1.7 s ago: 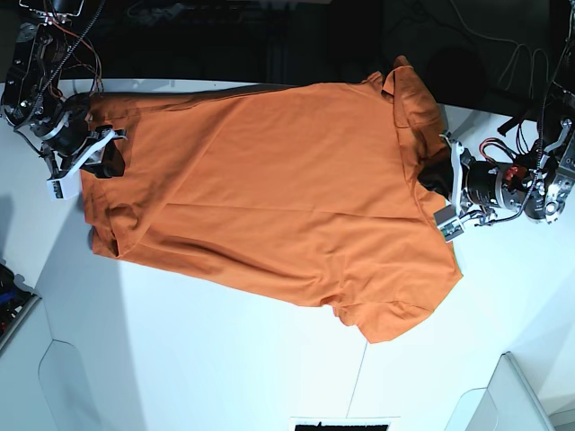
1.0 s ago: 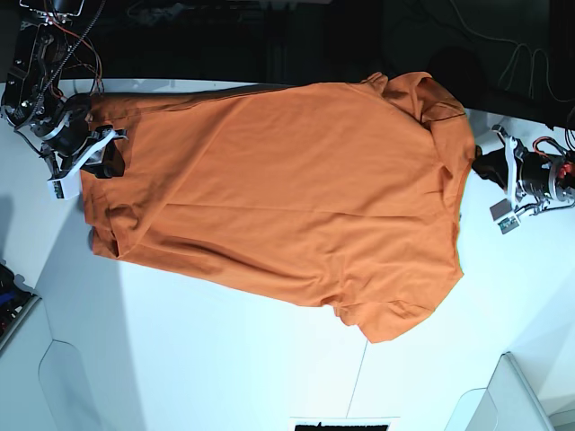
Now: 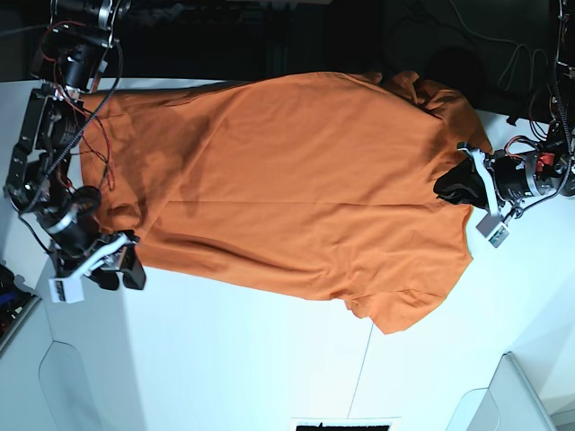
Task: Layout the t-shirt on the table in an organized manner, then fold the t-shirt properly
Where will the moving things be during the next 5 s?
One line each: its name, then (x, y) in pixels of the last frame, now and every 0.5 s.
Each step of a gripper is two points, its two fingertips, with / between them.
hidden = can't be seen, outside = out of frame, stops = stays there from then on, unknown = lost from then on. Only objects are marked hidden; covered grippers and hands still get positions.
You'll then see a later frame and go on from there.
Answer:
orange t-shirt: (289, 189) (283, 203) (270, 216) (261, 226) (271, 230) (275, 233) (279, 235) (279, 234) (277, 229) (277, 226) (279, 224)
robot's left gripper: (439, 198)/(431, 191) (398, 156)/(392, 147) (380, 244)/(372, 239) (337, 278)/(330, 272) (313, 216)/(308, 208) (309, 184)/(303, 175) (324, 186)/(319, 177) (329, 187)/(323, 178) (337, 188)/(331, 179) (316, 195)/(312, 183) (255, 118)/(251, 107)
robot's right gripper: (132, 289)/(110, 287) (177, 271)/(175, 271) (151, 262)/(151, 262) (171, 228)/(170, 228) (223, 323)/(223, 323) (183, 247)/(168, 251) (143, 281)/(120, 280) (167, 252)/(167, 252) (127, 205)/(127, 205) (124, 272)/(124, 272) (243, 304)/(243, 304)

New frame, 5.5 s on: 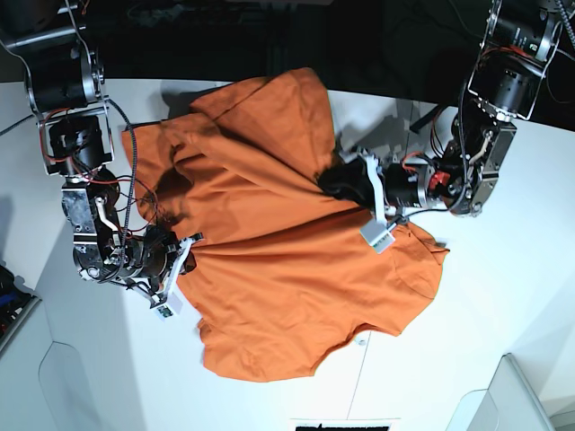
orange t-shirt: (280, 232) (280, 225) (282, 223) (270, 224) (258, 210) (250, 203) (255, 206) (269, 223) stops
robot's left gripper: (329, 183)/(322, 175) (375, 269)/(367, 263) (373, 263)/(367, 254) (391, 200)/(384, 192) (412, 253)/(405, 244) (415, 257)/(408, 249) (410, 261)/(402, 254) (443, 307)/(434, 300) (464, 320)/(452, 315) (484, 185)/(475, 181) (497, 138)/(483, 135)
robot's right gripper: (190, 271)/(190, 271) (205, 203)/(205, 203) (193, 317)/(193, 317) (156, 279)/(156, 279) (135, 213)/(135, 213) (101, 191)/(101, 191) (102, 182)/(102, 182) (104, 172)/(104, 172) (57, 178)/(57, 178) (59, 135)/(45, 132) (88, 139)/(71, 137)

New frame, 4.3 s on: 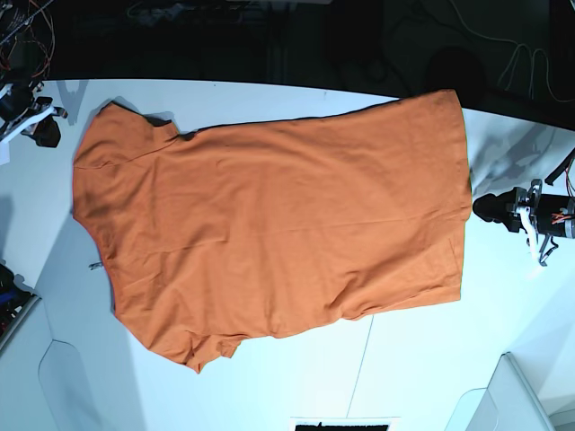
orange t-shirt: (270, 224) (270, 224) (270, 224) (270, 224) (271, 230) (273, 239) (275, 249) (277, 255) (278, 255) (275, 240) (252, 194)
robot's left gripper: (482, 216)/(473, 213) (498, 157)/(485, 154) (462, 117)/(448, 110) (443, 114)/(440, 113) (475, 150)/(474, 149) (478, 188)/(477, 187) (469, 208)/(466, 206) (498, 228)/(481, 224) (480, 215)/(456, 209) (467, 204)/(465, 204) (444, 165)/(442, 164)
robot's right gripper: (48, 150)/(48, 150) (74, 132)/(58, 129) (99, 152)/(83, 150) (93, 149)/(93, 148) (77, 165)/(76, 165) (76, 234)/(75, 234) (110, 235)/(101, 234) (50, 228)/(36, 219) (114, 220)/(99, 213) (121, 208)/(120, 208) (86, 134)/(85, 134)

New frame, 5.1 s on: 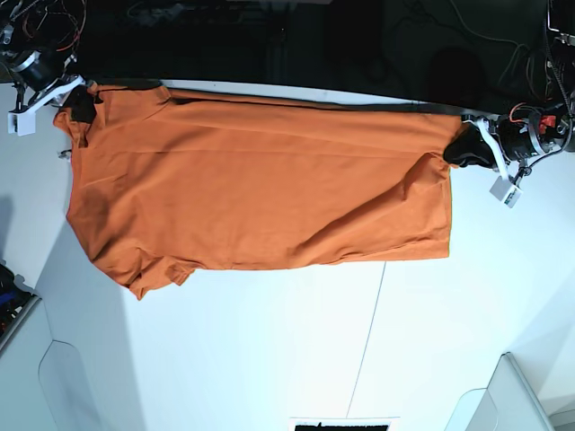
orange t-shirt: (247, 184) (245, 180) (244, 178) (245, 178) (248, 179) (251, 179) (254, 165) (258, 146) (257, 139) (254, 134) (252, 130)
robot's left gripper: (444, 162)/(442, 161) (450, 167)/(441, 161) (493, 213)/(475, 203) (503, 264)/(480, 254) (449, 270)/(427, 265) (434, 257)/(433, 256) (468, 259)/(467, 258) (477, 218)/(476, 218) (465, 171)/(462, 169) (459, 173)/(452, 168) (447, 174)/(440, 169)
robot's right gripper: (83, 125)/(82, 125) (65, 133)/(50, 128) (13, 217)/outside (65, 263)/(52, 254) (119, 267)/(106, 259) (118, 260)/(116, 260) (94, 245)/(93, 245) (61, 187)/(60, 187) (67, 151)/(51, 151) (59, 172)/(59, 172) (94, 110)/(94, 110)

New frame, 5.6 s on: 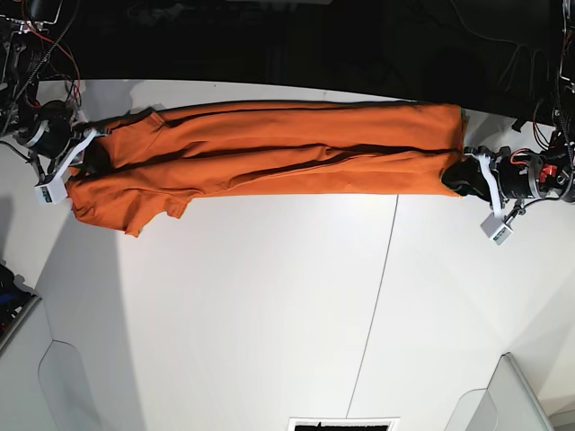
robot's left gripper: (445, 187)/(438, 181) (448, 193)/(440, 186) (448, 193)/(441, 186) (448, 193)/(441, 186) (449, 192)/(442, 185) (473, 222)/(460, 214) (505, 168)/(492, 168) (475, 161)/(458, 161) (429, 167)/(410, 163) (466, 205)/(463, 204) (418, 232)/(415, 229)
robot's right gripper: (102, 176)/(102, 176) (97, 226)/(80, 228) (141, 232)/(136, 232) (120, 249)/(119, 249) (103, 171)/(102, 171) (109, 163)/(94, 166) (110, 169)/(94, 172) (118, 169)/(102, 171) (118, 170)/(103, 172) (117, 178)/(101, 180) (116, 185)/(100, 187)

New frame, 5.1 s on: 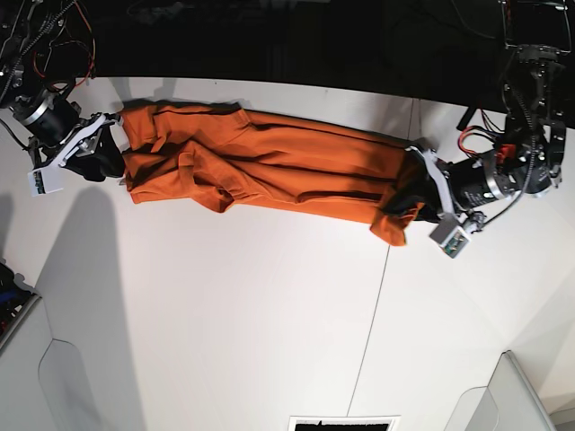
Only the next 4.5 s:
orange t-shirt: (267, 164) (261, 164) (264, 166) (248, 170) (221, 177) (207, 184) (246, 186) (254, 180) stops
robot's left gripper: (383, 215)/(380, 212) (325, 194)/(300, 167) (289, 198)/(266, 173) (293, 202)/(270, 179) (329, 238)/(306, 216) (340, 181)/(316, 161) (309, 171)/(287, 149) (361, 198)/(338, 183) (314, 198)/(309, 191) (284, 175)/(279, 170)
robot's right gripper: (116, 184)/(100, 186) (93, 184)/(65, 184) (130, 171)/(104, 167) (165, 171)/(159, 171) (112, 193)/(110, 192) (89, 222)/(87, 221) (253, 215)/(250, 215) (294, 220)/(267, 232) (200, 285)/(200, 285) (226, 252)/(226, 252)

